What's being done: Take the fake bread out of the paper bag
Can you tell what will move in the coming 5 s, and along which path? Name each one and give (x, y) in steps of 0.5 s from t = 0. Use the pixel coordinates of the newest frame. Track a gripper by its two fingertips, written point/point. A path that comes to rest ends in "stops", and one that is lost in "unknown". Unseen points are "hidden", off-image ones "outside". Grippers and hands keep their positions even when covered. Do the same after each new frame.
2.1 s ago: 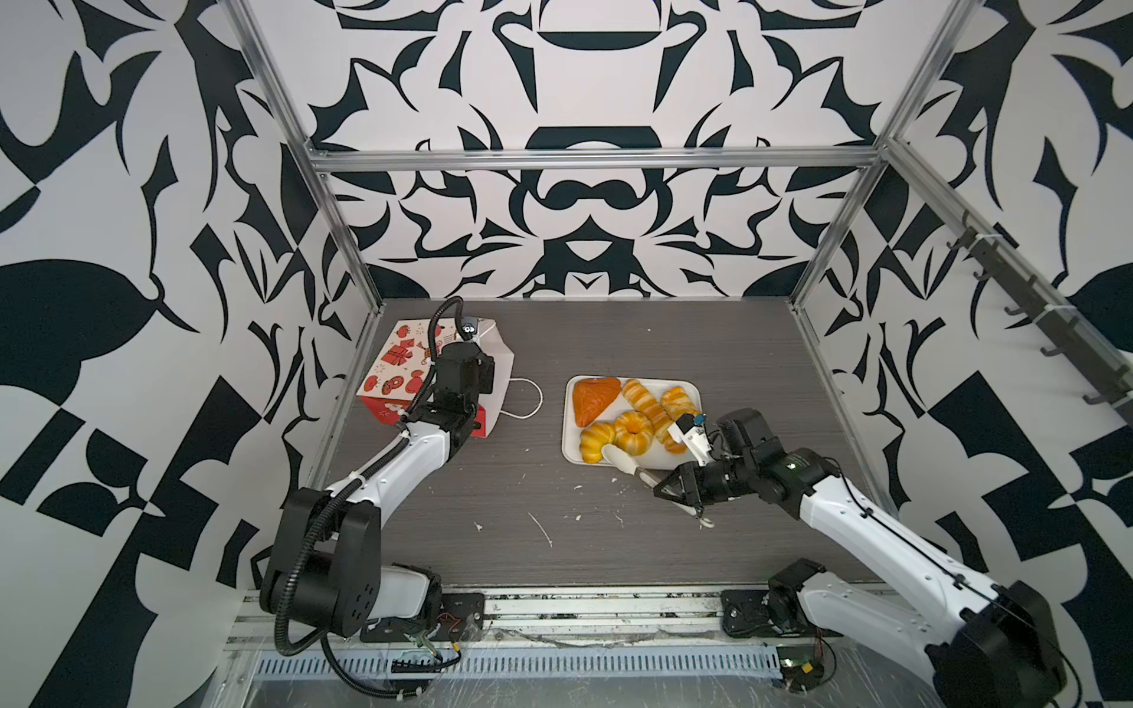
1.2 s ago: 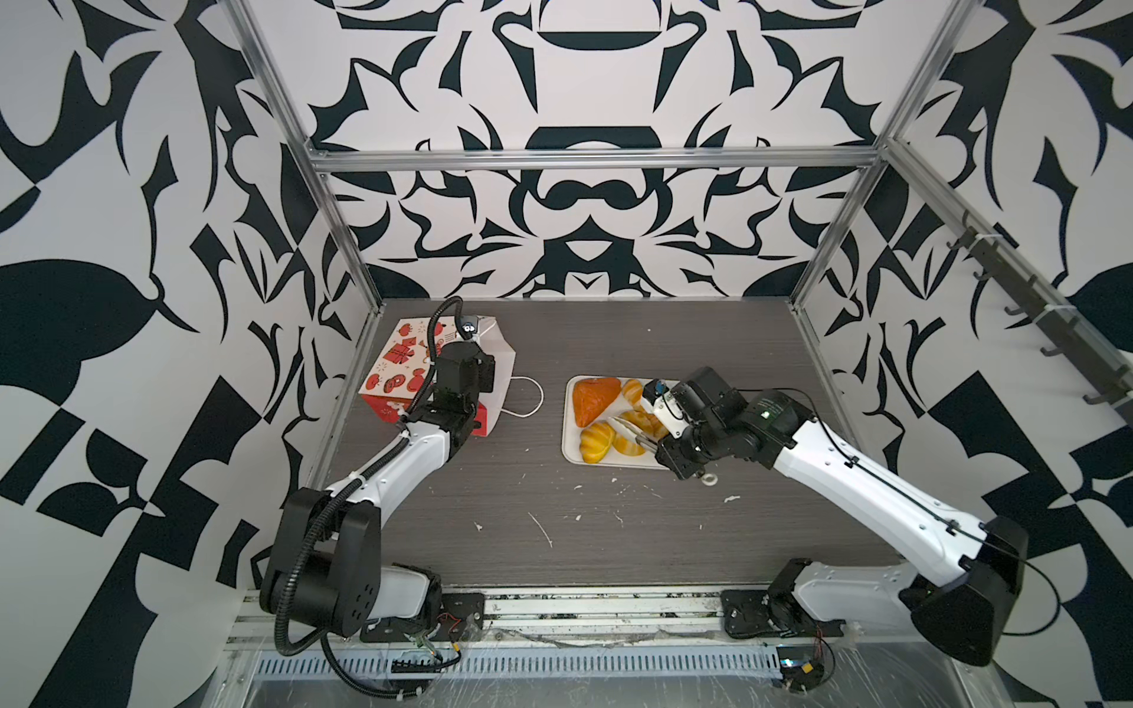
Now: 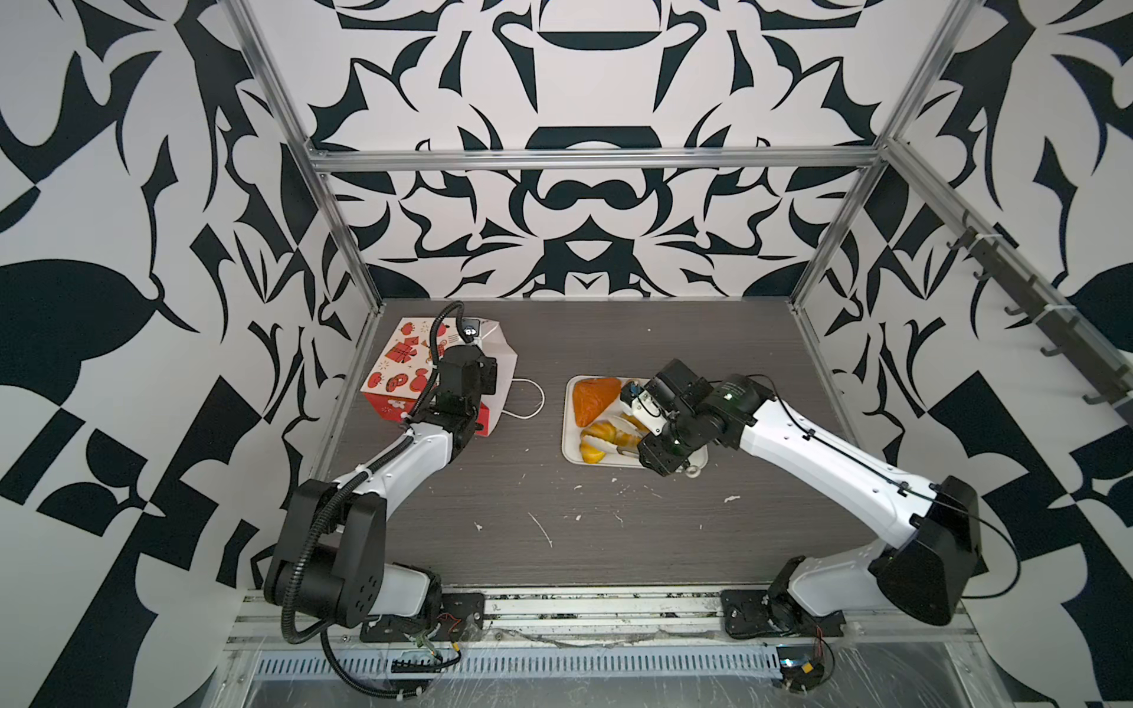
metal tongs with white tips: (637, 451) (637, 453) (639, 457) (646, 457) (650, 458) (655, 456) (664, 451) (651, 430) (618, 423) (595, 414) (600, 430)
robot's right gripper: (642, 463)/(659, 447) (641, 468)/(658, 451) (643, 476)/(658, 460) (650, 473)/(660, 462) (653, 474)/(661, 467) (658, 472)/(667, 465) (665, 467)/(680, 455) (654, 441)/(668, 428) (622, 435)/(635, 418) (598, 423)/(612, 404) (600, 436)/(614, 418)

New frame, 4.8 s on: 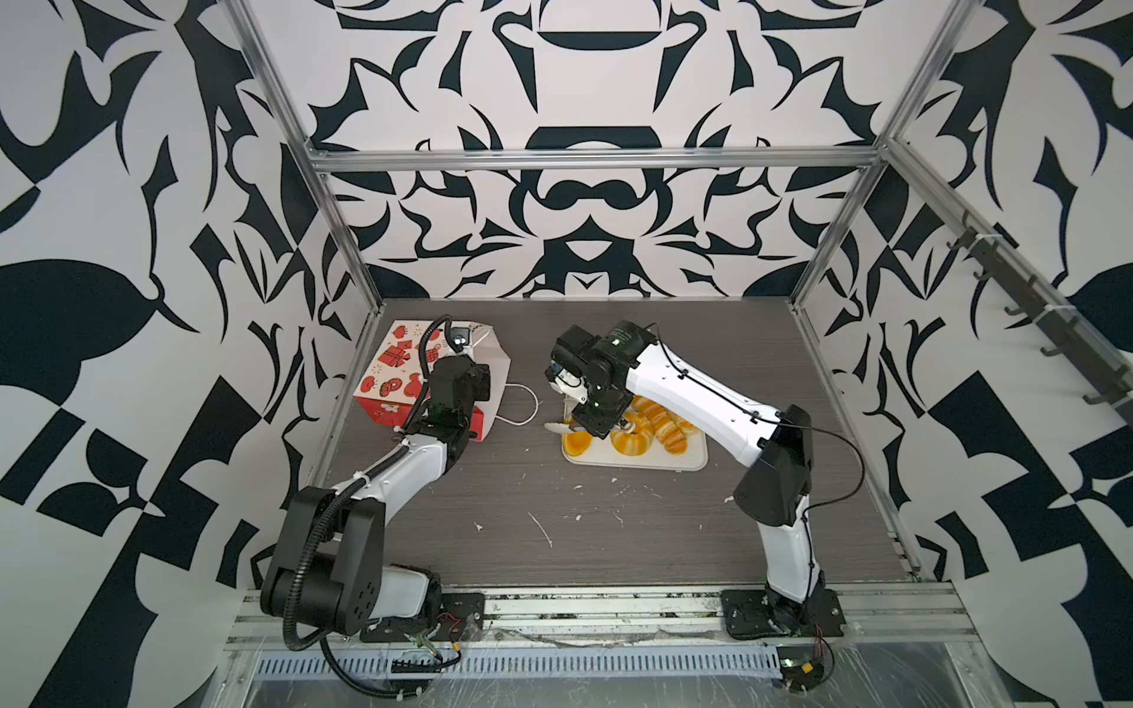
small striped bread roll: (577, 435) (595, 441) (583, 435) (577, 432) (577, 432) (577, 432) (577, 432) (581, 431) (597, 418) (603, 402) (605, 397)
metal tongs with white tips: (589, 425) (622, 440) (633, 444) (627, 438) (628, 428) (620, 428) (624, 430) (631, 432) (648, 429) (649, 418) (639, 428)
robot's right gripper: (593, 432)/(606, 414) (630, 453)/(645, 434) (643, 464)/(659, 444) (633, 448)/(650, 429) (631, 436)/(648, 419) (625, 439)/(640, 423) (629, 446)/(639, 435) (638, 449)/(645, 442) (657, 441)/(665, 434) (658, 428)/(665, 420) (651, 431)/(657, 421)

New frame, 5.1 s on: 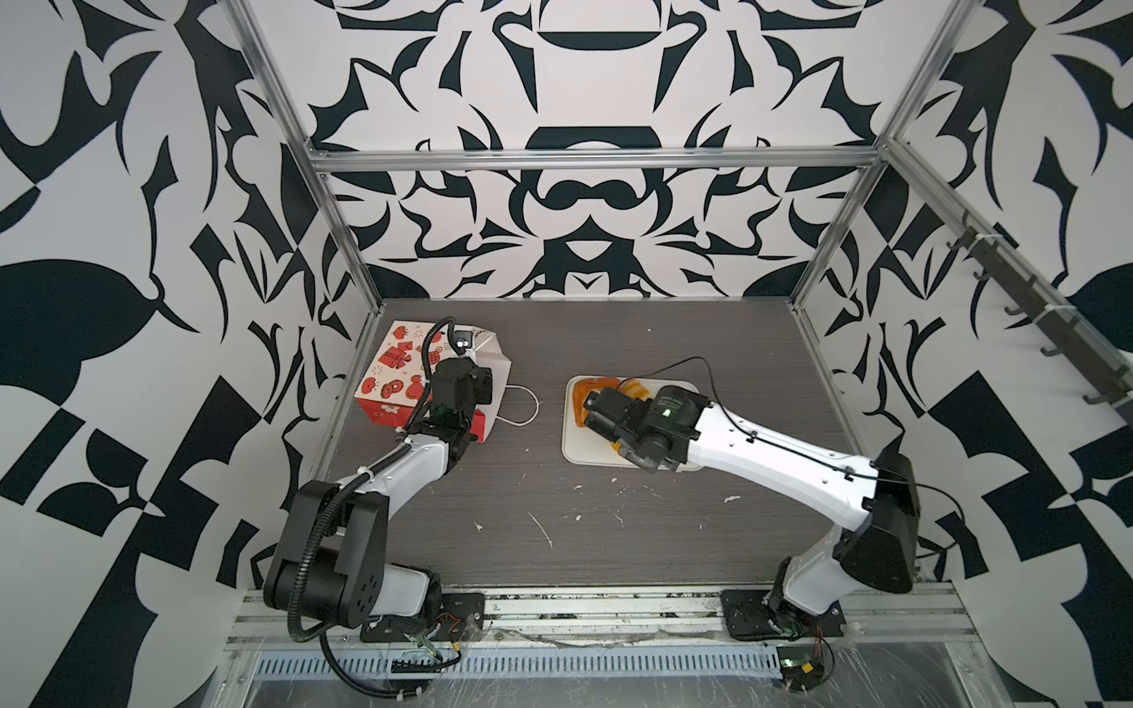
small striped bread roll: (605, 396) (605, 398) (607, 405) (604, 410) (600, 414) (598, 419) (595, 435) (595, 446) stops
metal tongs with white tips: (637, 430) (627, 435) (630, 447) (627, 453) (623, 458) (618, 469) (612, 485) (612, 496) (639, 479) (705, 434) (740, 424)
robot's right gripper: (648, 434)/(654, 424) (649, 430)/(653, 420) (653, 446)/(658, 437) (646, 448)/(651, 439) (642, 453)/(646, 444) (638, 469)/(641, 460) (636, 494)/(640, 484) (626, 518)/(635, 502) (618, 506)/(629, 491) (685, 444)/(697, 439) (742, 431)/(756, 433)

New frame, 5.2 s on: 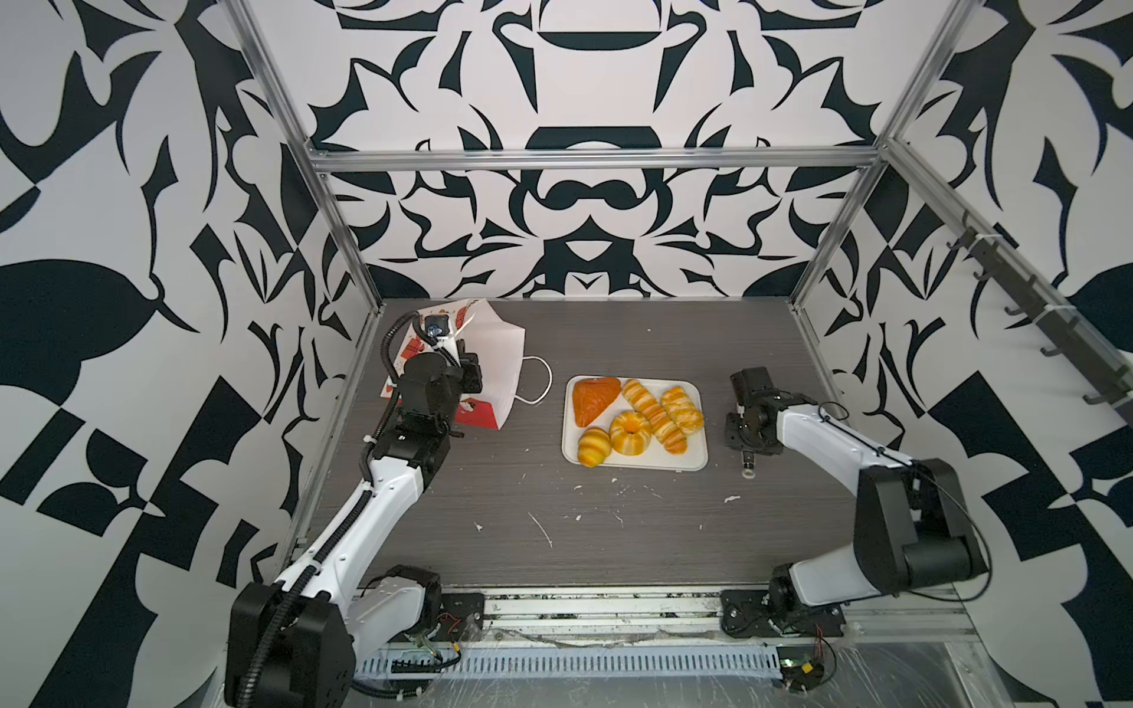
red and white paper bag: (460, 365) (487, 356) (513, 354) (533, 365) (527, 373) (502, 373) stops
robot's left gripper: (461, 343)/(462, 343) (464, 334)/(465, 334) (483, 329)/(484, 329) (501, 339)/(502, 339) (501, 341)/(502, 341) (465, 345)/(475, 337) (447, 346)/(480, 323) (345, 354)/(400, 332) (383, 425)/(430, 406) (406, 415)/(450, 406) (404, 409)/(448, 399)
robot's right gripper: (739, 440)/(754, 442) (738, 429)/(769, 437) (741, 429)/(774, 438) (735, 428)/(766, 437) (731, 429)/(761, 438) (728, 429)/(759, 438) (727, 429)/(757, 438) (731, 426)/(761, 435) (742, 413)/(777, 423) (736, 409)/(774, 417) (734, 404)/(774, 409)

